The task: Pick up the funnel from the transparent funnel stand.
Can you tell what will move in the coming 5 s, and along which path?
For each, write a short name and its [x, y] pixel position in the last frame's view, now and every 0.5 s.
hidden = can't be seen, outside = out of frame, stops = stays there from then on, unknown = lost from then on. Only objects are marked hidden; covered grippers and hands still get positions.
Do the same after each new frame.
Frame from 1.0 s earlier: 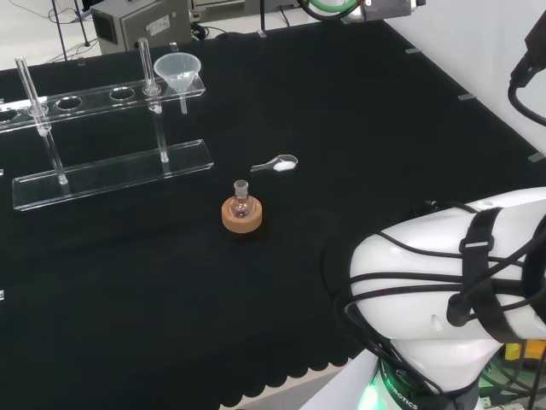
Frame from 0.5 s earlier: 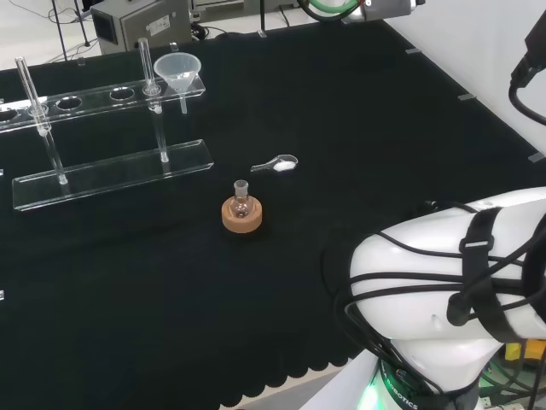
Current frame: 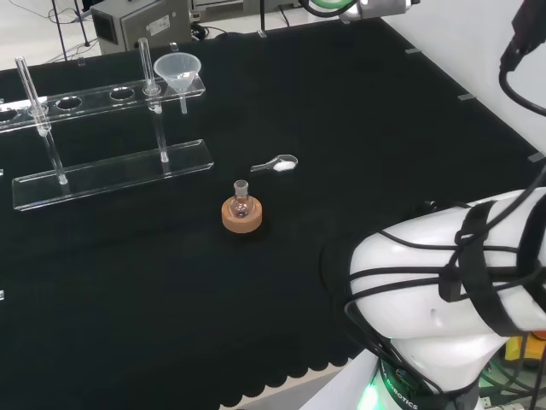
robot's hand: outside outside outside outside outside [170, 22] [162, 40] [159, 56] [164, 64] [168, 67] [171, 69]

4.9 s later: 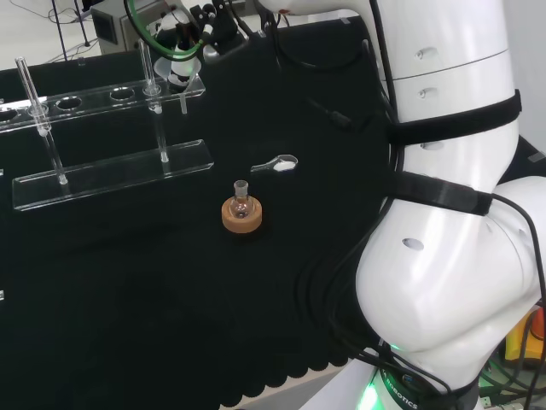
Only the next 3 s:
translucent plastic funnel: [178, 74] [178, 74] [178, 74] [179, 76] [179, 44] [185, 30] [190, 30]
robot's hand: [169, 66] [174, 70] [182, 70] [184, 72] [181, 35] [189, 24] [204, 31]

